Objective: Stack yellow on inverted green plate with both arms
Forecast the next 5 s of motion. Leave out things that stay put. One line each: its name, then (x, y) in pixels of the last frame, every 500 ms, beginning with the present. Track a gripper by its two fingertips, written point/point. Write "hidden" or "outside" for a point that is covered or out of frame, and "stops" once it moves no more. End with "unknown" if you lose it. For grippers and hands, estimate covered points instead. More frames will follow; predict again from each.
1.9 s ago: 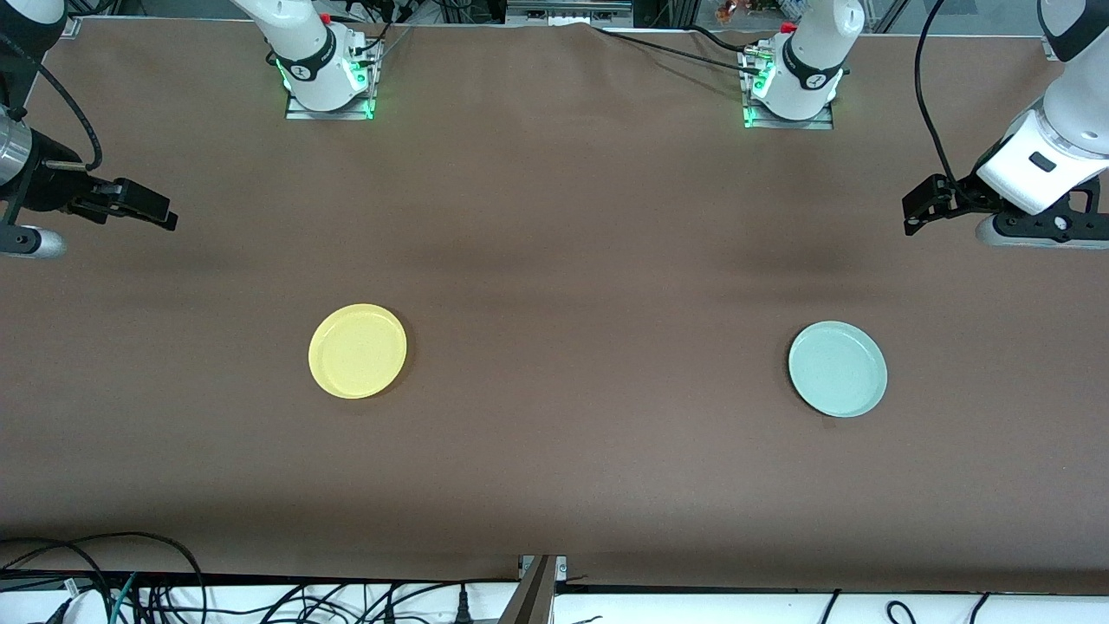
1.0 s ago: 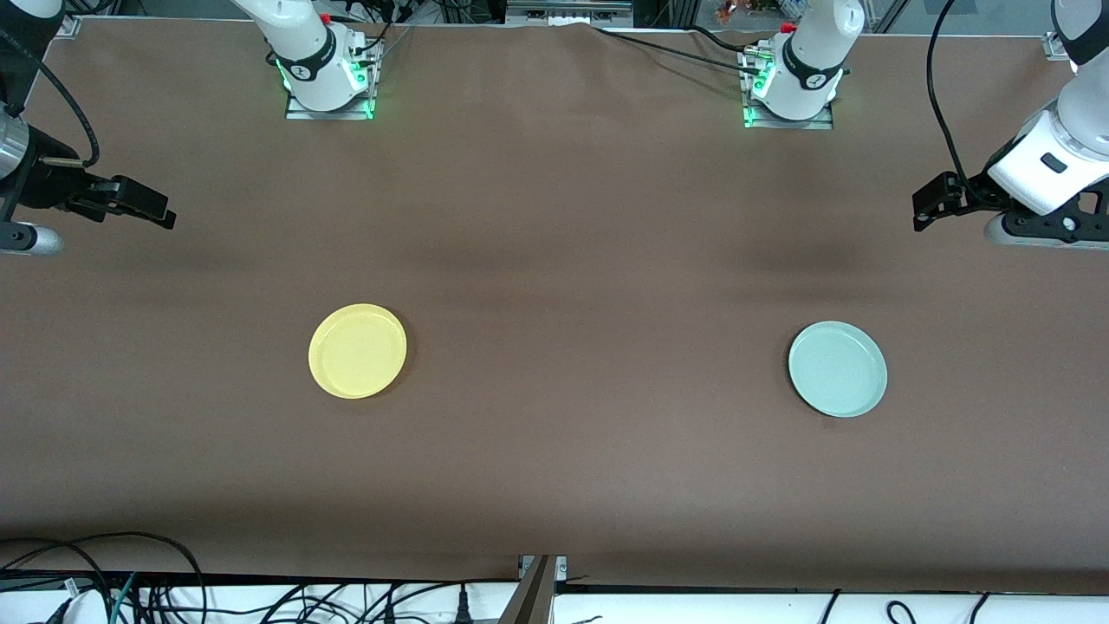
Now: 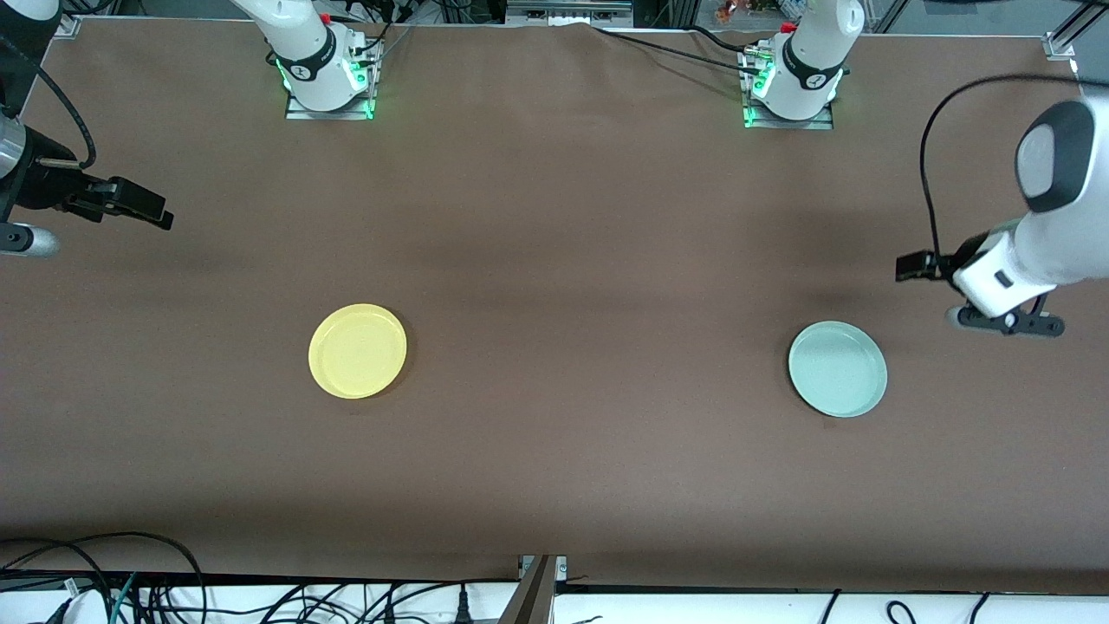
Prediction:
yellow plate: (357, 350) (357, 350) (357, 350) (357, 350) (357, 350) (357, 350) (358, 351) (359, 354) (361, 357) (364, 367) (375, 387)
pale green plate: (837, 369) (837, 369) (837, 369) (837, 369) (826, 369) (787, 358) (725, 337) (675, 318) (626, 299) (590, 289) (587, 298)
robot's left gripper: (900, 275)/(958, 282) (893, 347)/(943, 367) (868, 374)/(911, 397) (871, 386)/(884, 394) (874, 400)/(875, 401) (834, 394)/(836, 396) (737, 345)/(738, 346) (669, 300)/(670, 300) (639, 279)/(641, 278) (535, 280)/(567, 285) (535, 320)/(583, 321)
robot's right gripper: (104, 216)/(167, 223) (103, 216)/(167, 223) (105, 217)/(168, 224) (112, 220)/(175, 227) (116, 224)/(178, 231) (171, 264)/(226, 271) (229, 328)/(277, 331) (294, 371)/(338, 370) (304, 369)/(335, 370) (319, 366)/(323, 367) (327, 376)/(328, 376)

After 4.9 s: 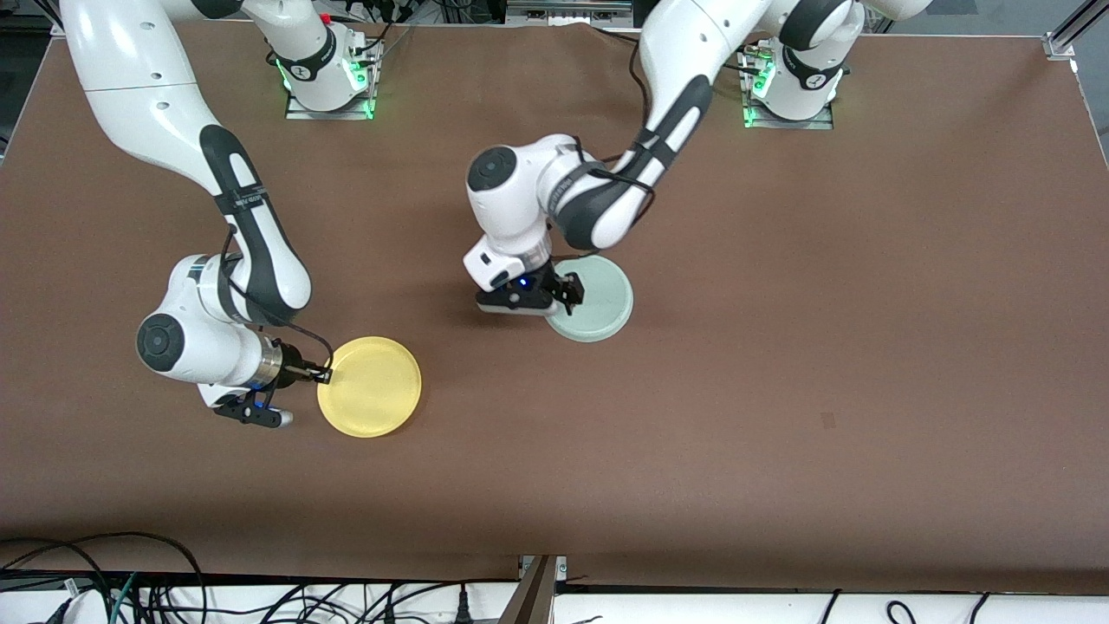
yellow plate: (369, 387) (394, 387) (489, 355) (560, 322) (580, 307) (584, 307) (586, 302) (587, 295) stops
robot's left gripper: (522, 305)/(568, 309) (652, 345)/(710, 348) (836, 342)/(905, 344) (936, 263)/(1011, 265) (934, 240)/(1007, 242) (933, 240)/(1006, 243) (933, 240)/(1006, 243) (925, 239)/(998, 243) (920, 239)/(993, 243) stops
robot's right gripper: (325, 375)/(326, 375) (350, 368)/(351, 368) (453, 334)/(453, 335) (522, 298)/(523, 298) (540, 284)/(541, 285) (544, 283)/(545, 283) (556, 272)/(557, 273) (556, 267)/(556, 268) (550, 261)/(552, 263) (535, 256)/(560, 275) (443, 285)/(481, 317)

